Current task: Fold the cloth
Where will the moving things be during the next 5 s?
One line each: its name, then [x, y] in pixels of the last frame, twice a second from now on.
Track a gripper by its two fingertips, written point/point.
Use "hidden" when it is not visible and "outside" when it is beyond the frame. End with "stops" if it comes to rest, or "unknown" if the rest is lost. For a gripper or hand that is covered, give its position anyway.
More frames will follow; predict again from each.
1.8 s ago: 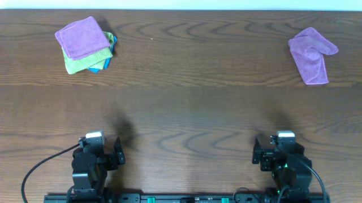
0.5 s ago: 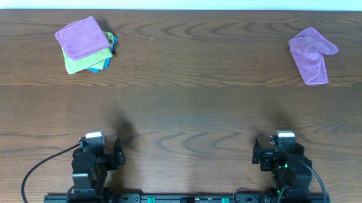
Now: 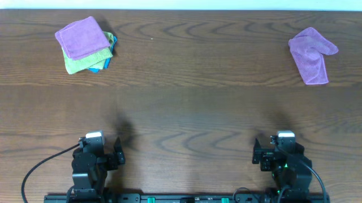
purple cloth with white tag: [311, 55] [311, 55] [311, 55] [311, 55] [311, 55] [311, 55] [311, 55] [311, 55] [301, 59] [250, 75] [218, 89]
robot's right gripper: [256, 140]/[286, 139] [258, 138]/[288, 139] [286, 101]/[321, 107] [310, 62]/[343, 73] [312, 65]/[340, 77] [305, 63]/[329, 74] [308, 67]/[326, 78] [311, 69]/[315, 72] [294, 68]/[294, 68] [229, 78]/[229, 78] [186, 109]/[191, 104]

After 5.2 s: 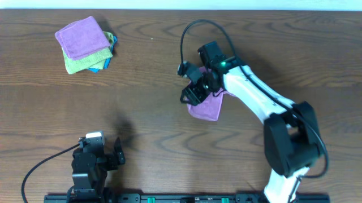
purple cloth with white tag: [208, 94] [207, 94] [207, 93] [207, 93] [206, 92] [206, 92] [197, 92] [182, 93] [179, 94] stops
robot's right gripper: [181, 100]/[189, 92] [186, 97]/[199, 92] [200, 105]/[213, 102] [204, 101]/[216, 99] [203, 99]/[213, 97] [208, 100]/[208, 100] [193, 71]/[193, 71] [156, 95]/[156, 95] [145, 90]/[159, 79] [191, 93]/[210, 87] [195, 104]/[211, 100]

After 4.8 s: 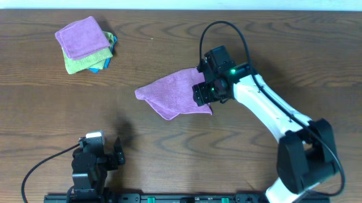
purple cloth with white tag: [178, 95] [178, 95] [174, 88] [173, 84] [173, 80] stops
robot's left gripper: [91, 141]/[118, 139] [91, 141]/[118, 139] [91, 141]/[118, 139] [91, 141]/[118, 139] [91, 141]/[118, 139] [91, 141]/[118, 139] [90, 141]/[117, 139] [89, 141]/[117, 138] [96, 141]/[122, 139] [105, 130]/[127, 127] [110, 101]/[132, 95]
robot's right gripper: [194, 99]/[212, 95] [199, 107]/[208, 105] [194, 77]/[194, 77] [184, 53]/[184, 53] [169, 54]/[189, 49] [203, 52]/[228, 52] [208, 65]/[226, 69] [206, 72]/[218, 76] [204, 69]/[213, 72] [200, 73]/[204, 74] [202, 73]/[202, 73]

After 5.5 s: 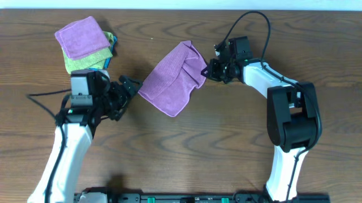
robot's left gripper: [130, 102]/[142, 84] [156, 110]/[164, 89] [168, 119]/[176, 97] [172, 121]/[179, 98] [173, 113]/[178, 101] [172, 105]/[172, 105] [152, 78]/[152, 77] [150, 46]/[151, 45] [146, 70]/[147, 70] [144, 106]/[144, 106] [144, 107]/[145, 107]
robot's right gripper: [202, 73]/[202, 73] [202, 73]/[202, 73] [202, 73]/[202, 73] [202, 73]/[202, 73] [202, 73]/[202, 73] [201, 73]/[201, 73] [202, 72]/[202, 72] [212, 43]/[212, 43] [214, 69]/[214, 69] [215, 94]/[215, 94] [216, 100]/[216, 100]

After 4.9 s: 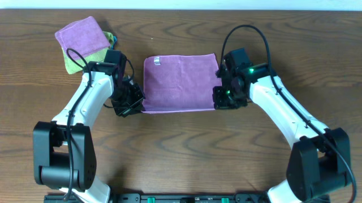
purple cloth with white tag: [180, 84] [179, 75] [182, 72] [181, 70] [181, 70] [182, 70] [182, 70] [183, 70] [182, 69] [180, 69] [178, 65]
robot's left gripper: [144, 110]/[144, 109] [145, 81]/[146, 81] [145, 61]/[145, 61] [146, 59]/[147, 59] [141, 61]/[145, 56] [137, 45]/[140, 42] [158, 62]/[158, 62] [156, 65]/[156, 65] stops
robot's right gripper: [217, 105]/[217, 105] [215, 76]/[215, 76] [214, 60]/[214, 60] [213, 59]/[213, 59] [208, 62]/[218, 61] [209, 54]/[234, 52] [221, 56]/[241, 63] [209, 62]/[225, 68] [207, 66]/[221, 71] [203, 66]/[203, 66] [202, 55]/[202, 55]

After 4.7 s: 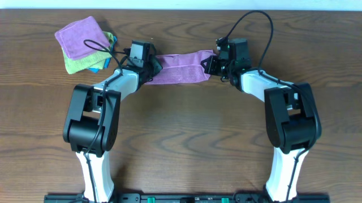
purple cloth with white tag: [179, 68] [178, 63] [169, 64] [167, 66] [165, 66] [160, 64] [158, 66] [157, 67] stops
robot's left gripper: [156, 66]/[156, 66] [156, 66]/[156, 65] [155, 66]/[156, 65] [156, 63]/[156, 63] [143, 53]/[143, 52] [131, 48]/[132, 48] [126, 49]/[127, 48] [122, 48]/[123, 48] [113, 64]/[130, 48] [124, 82]/[138, 63] [140, 94]/[153, 75]
robot's right gripper: [202, 63]/[202, 63] [198, 49]/[198, 49] [172, 55]/[172, 55] [168, 59]/[168, 59] [165, 60]/[165, 60] [158, 55]/[158, 55] [146, 69]/[151, 67] [127, 67]/[141, 61] [146, 63]/[169, 57] [193, 60]/[219, 55] [234, 86]/[260, 84]

